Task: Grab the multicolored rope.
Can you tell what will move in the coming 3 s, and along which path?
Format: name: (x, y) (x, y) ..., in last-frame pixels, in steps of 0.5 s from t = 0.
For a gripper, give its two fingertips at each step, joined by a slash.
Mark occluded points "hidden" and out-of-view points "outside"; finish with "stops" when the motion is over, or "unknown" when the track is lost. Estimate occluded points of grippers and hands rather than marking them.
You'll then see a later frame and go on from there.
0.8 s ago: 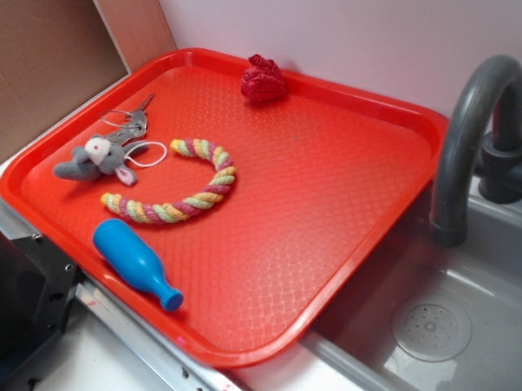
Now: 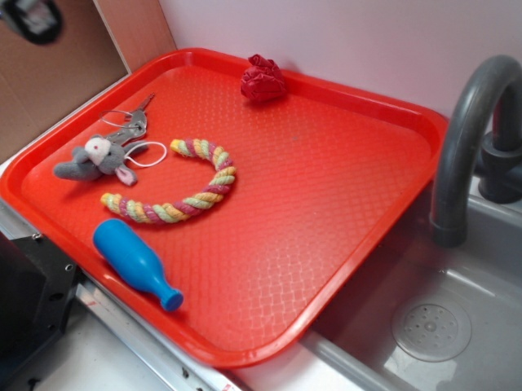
robot's right gripper: (23, 16)/(58, 32) (135, 94)/(174, 114) (175, 158)/(208, 186) (185, 180)/(211, 210) (195, 187)/(215, 216) (200, 193)/(210, 208) (156, 126)/(173, 135)

